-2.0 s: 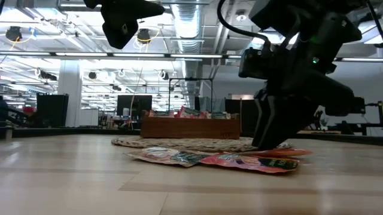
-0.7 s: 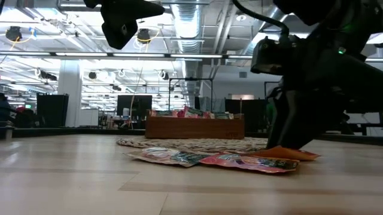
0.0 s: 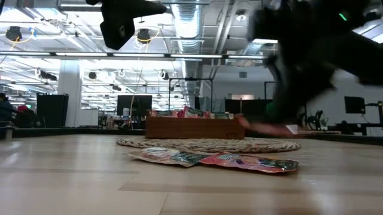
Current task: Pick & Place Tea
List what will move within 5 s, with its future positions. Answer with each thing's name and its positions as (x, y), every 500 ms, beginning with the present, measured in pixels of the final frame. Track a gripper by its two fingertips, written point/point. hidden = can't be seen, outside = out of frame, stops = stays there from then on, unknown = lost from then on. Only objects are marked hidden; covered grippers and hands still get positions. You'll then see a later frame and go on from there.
orange-red tea packet: (267, 128) (214, 38) (206, 33) (200, 27) (200, 27) (199, 27) (190, 45) (175, 78) (168, 99) (166, 108) (165, 118)
robot's left gripper: (167, 7)/outside outside (183, 12)/outside (188, 31)/(193, 12) (189, 34)/(195, 15) (192, 25)/(193, 20) (188, 33)/(188, 33) (169, 78)/(169, 78) (164, 98)/(164, 98) (164, 110)/(164, 110) (160, 112)/(163, 111)
robot's right gripper: (278, 133)/(278, 133) (221, 46)/(221, 46) (210, 21)/(210, 21) (202, 28)/(202, 28) (206, 23)/(206, 23) (200, 24)/(200, 24) (219, 38)/(219, 35) (259, 50)/(260, 42) (267, 43)/(269, 35) stops

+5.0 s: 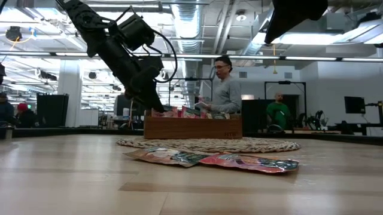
pink tea packet: (250, 162) (250, 162) (250, 162) (250, 162) (252, 160) (272, 145) (324, 140) (317, 163) (317, 163) (298, 136) (262, 75)
robot's left gripper: (160, 112)/(163, 111) (155, 71)/(159, 68) (153, 26)/(152, 11) (164, 31)/(164, 13) (168, 31)/(168, 12) (169, 30)/(169, 11) (168, 30)/(168, 11) (176, 29)/(176, 7) (181, 38)/(181, 17) (181, 35)/(181, 13) (181, 32)/(180, 9)
robot's right gripper: (267, 43)/(269, 35) (268, 46)/(268, 39) (271, 98)/(260, 94) (320, 121)/(291, 114) (305, 182)/(282, 168) (320, 190)/(319, 190) (371, 125)/(371, 125) (361, 77)/(361, 77) (344, 90)/(315, 92) (372, 200)/(341, 189) (275, 74)/(274, 74)

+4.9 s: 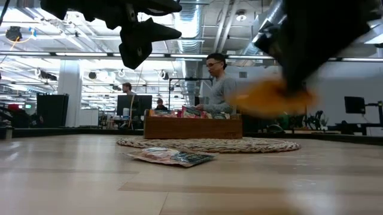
pink tea packet: (272, 99) (230, 1) hidden hidden hidden hidden hidden hidden hidden hidden hidden
robot's left gripper: (181, 32)/(181, 9) (185, 4)/outside outside outside outside outside outside outside outside outside outside
robot's right gripper: (298, 114)/(298, 114) outside outside outside outside outside outside outside outside outside outside

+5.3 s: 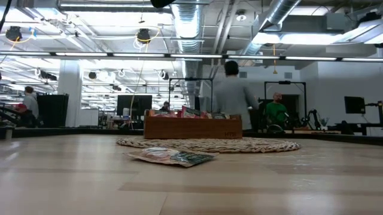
pink tea packet: hidden hidden hidden hidden hidden hidden hidden hidden (180, 69) (171, 100) (167, 110)
robot's right gripper: outside outside outside outside outside outside outside (220, 25)/(220, 25) (190, 63)/(190, 63) (179, 98)/(179, 98) (182, 109)/(182, 109)

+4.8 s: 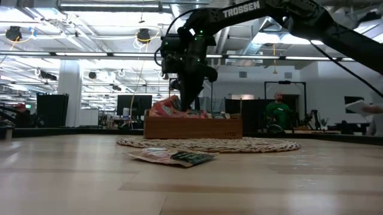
pink tea packet: (167, 111) (166, 108) (164, 116) (163, 120) (163, 120) (163, 120) (163, 120) (163, 120) hidden (163, 120) (163, 120)
beige and green tea packet: (171, 156) (171, 156) (171, 156) (171, 156) (171, 156) (171, 156) (174, 156) (182, 155) (186, 157) stops
robot's left gripper: outside outside outside outside outside (160, 45)/(161, 35) (163, 123)/(161, 121) (169, 147)/(166, 149) (177, 178)/(177, 179) (205, 78)/(205, 78) (192, 93)/(192, 90)
robot's right gripper: (182, 108)/(182, 108) (182, 108)/(182, 108) (181, 102)/(181, 102) (185, 96)/(182, 96) (214, 39)/(211, 43) outside outside outside outside outside outside

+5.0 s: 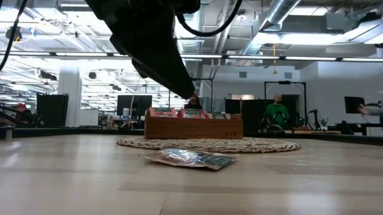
beige and green tea packet: (189, 158) (189, 158) (235, 155) (238, 99) hidden hidden hidden hidden hidden (229, 0) (233, 10)
robot's left gripper: (192, 93)/(192, 90) (188, 134)/(185, 135) (198, 192)/(200, 197) (235, 107)/(235, 107) outside outside outside outside outside outside outside
robot's right gripper: outside outside outside outside outside outside outside outside outside outside (249, 20)/(249, 20)

